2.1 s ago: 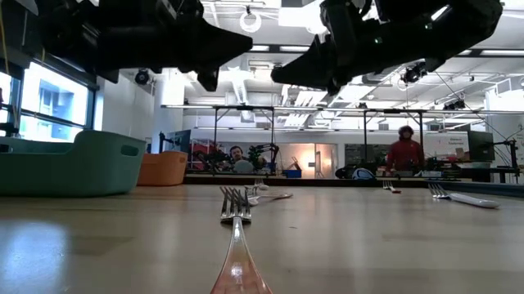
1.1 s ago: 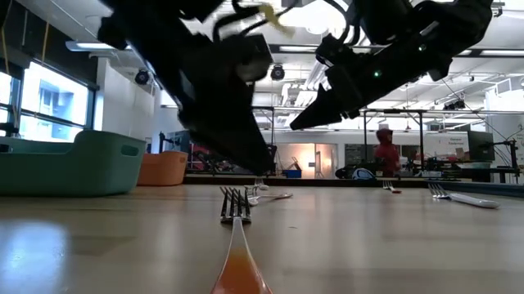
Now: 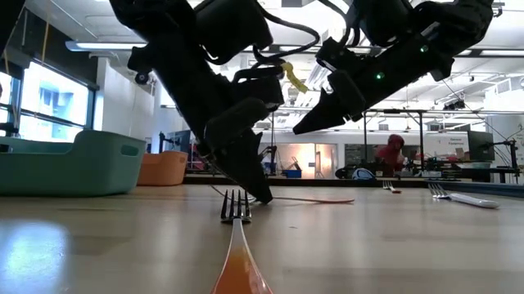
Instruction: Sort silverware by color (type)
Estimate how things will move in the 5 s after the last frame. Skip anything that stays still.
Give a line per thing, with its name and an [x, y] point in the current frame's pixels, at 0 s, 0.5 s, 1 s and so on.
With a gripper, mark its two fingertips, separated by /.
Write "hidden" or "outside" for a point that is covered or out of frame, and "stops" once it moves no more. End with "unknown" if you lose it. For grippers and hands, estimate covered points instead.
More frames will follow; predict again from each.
orange-handled fork: [282, 198] [218, 173] [154, 148] [90, 123] [57, 133] [37, 139] hidden hidden hidden hidden hidden
robot's left gripper: [255, 211]/[255, 211] [230, 139]/[230, 139] [150, 78]/[150, 78] [74, 115]/[74, 115] [45, 124]/[45, 124] [14, 149]/[13, 149] [48, 145]/[47, 145] [169, 67]/[169, 67] [195, 79]/[195, 79] [215, 98]/[215, 98] [219, 100]/[219, 100]
robot's right gripper: [293, 132]/[293, 132] [294, 134]/[294, 134] [295, 136]/[295, 136] [296, 136]/[296, 136] [296, 137]/[296, 137] [296, 136]/[296, 136] [296, 137]/[296, 137] [297, 139]/[297, 139] [308, 126]/[308, 126] [432, 93]/[429, 95] outside

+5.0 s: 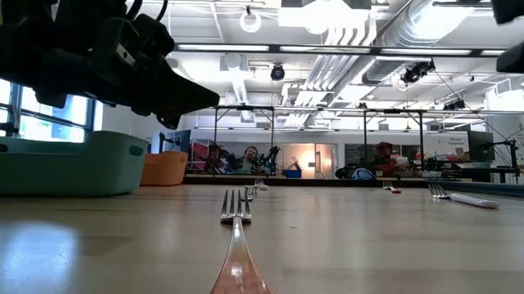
white-handled fork: hidden hidden hidden hidden hidden hidden [342, 109] [313, 94] [264, 68] [218, 49] [183, 59]
robot's left gripper: [219, 100]/[219, 100] [219, 100]/[219, 100] [219, 100]/[219, 100] [218, 102]/[218, 102] [220, 110]/[220, 110] [230, 96]/[230, 96] [230, 94]/[230, 93] [228, 77]/[223, 69] [249, 49]/[241, 30] [245, 36]/[244, 34] [202, 57]/[201, 55]
robot's right gripper: outside outside outside outside outside outside [392, 118]/[390, 118] [251, 64]/[251, 64] [225, 24]/[225, 24] [223, 15]/[223, 15] [276, 14]/[276, 14]

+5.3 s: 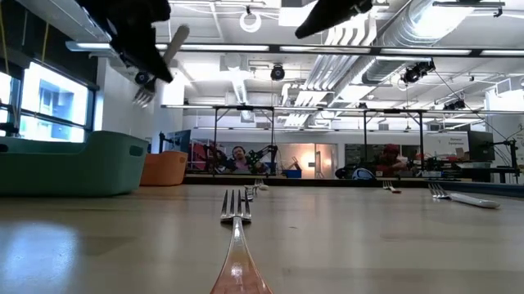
white-handled fork: [162, 65] [145, 105] [141, 107] [139, 108] [138, 108] [137, 109] [140, 122] [112, 108] [91, 94] [71, 110] hidden
robot's left gripper: [171, 81]/[172, 81] [147, 115]/[148, 115] [144, 116]/[145, 116] [142, 117]/[142, 117] [142, 117]/[142, 118] [140, 118]/[140, 118] [141, 132]/[141, 133] [113, 120]/[113, 120] [83, 96]/[81, 96] [74, 127]/[73, 127] [80, 155]/[78, 155]
robot's right gripper: [296, 39]/[296, 39] [291, 68]/[291, 68] [283, 76]/[283, 76] [282, 81]/[282, 81] [280, 80]/[280, 80] [283, 84]/[283, 84] [295, 97]/[295, 97] stops

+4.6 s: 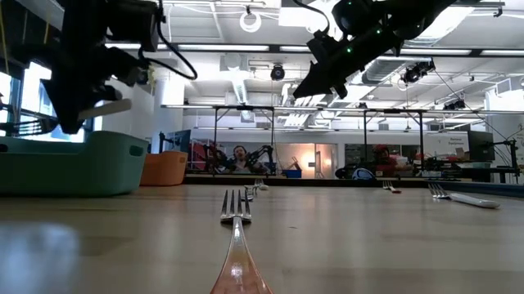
robot's left gripper: [72, 133]/[70, 133] [79, 160]/[77, 160] [78, 177]/[76, 177] [76, 171]/[70, 171] [74, 141]/[73, 141] [57, 167]/[53, 165] [59, 186]/[55, 186] [59, 185]/[59, 185] [85, 138]/[85, 138] [25, 53]/[25, 53] outside

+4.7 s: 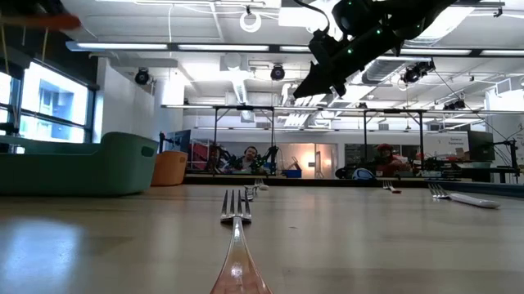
orange-handled fork: [391, 188] [391, 188] [391, 188] [391, 188] [391, 188] [391, 188] [391, 188] [391, 188] [391, 188] [388, 188] [337, 140]
robot's left gripper: outside outside outside outside outside [88, 62]/[88, 62] [178, 86]/[178, 86] [179, 93]/[179, 93] [175, 99]/[175, 99] stops
robot's right gripper: [294, 97]/[294, 97] [294, 97]/[294, 97] [294, 97]/[294, 97] [294, 97]/[294, 97] [293, 96]/[293, 96] [294, 98]/[294, 98] [344, 141]/[344, 141] [382, 153]/[393, 154] [382, 185]/[395, 185] [385, 191]/[385, 191] [329, 165]/[329, 165]

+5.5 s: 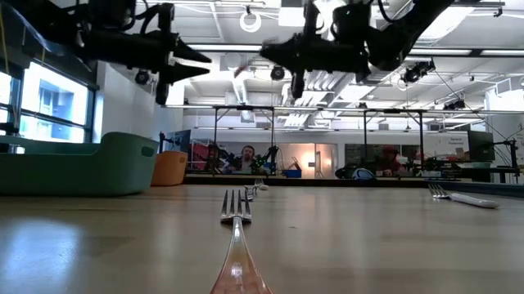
orange-handled fork: [253, 58] [247, 27] [252, 33] [251, 38] [253, 38] [253, 38] [253, 39] [253, 39] [253, 39] [247, 41] [241, 43]
robot's left gripper: [211, 70]/[212, 62] [254, 58]/[255, 41] [259, 54]/[259, 41] [247, 64]/[247, 49] [250, 51]/[250, 33] [252, 49]/[253, 30] [253, 49]/[254, 35] [253, 49]/[254, 34] [260, 42]/[262, 27] [263, 39]/[263, 38] [244, 45]/[244, 45]
robot's right gripper: [260, 51]/[260, 51] [247, 28]/[247, 28] [246, 27]/[246, 27] [248, 27]/[248, 27] [252, 28]/[252, 28] [252, 30]/[252, 30] [252, 30]/[252, 30] [252, 30]/[252, 30] [252, 30]/[252, 30] [252, 31]/[252, 31] [258, 36]/[258, 40]

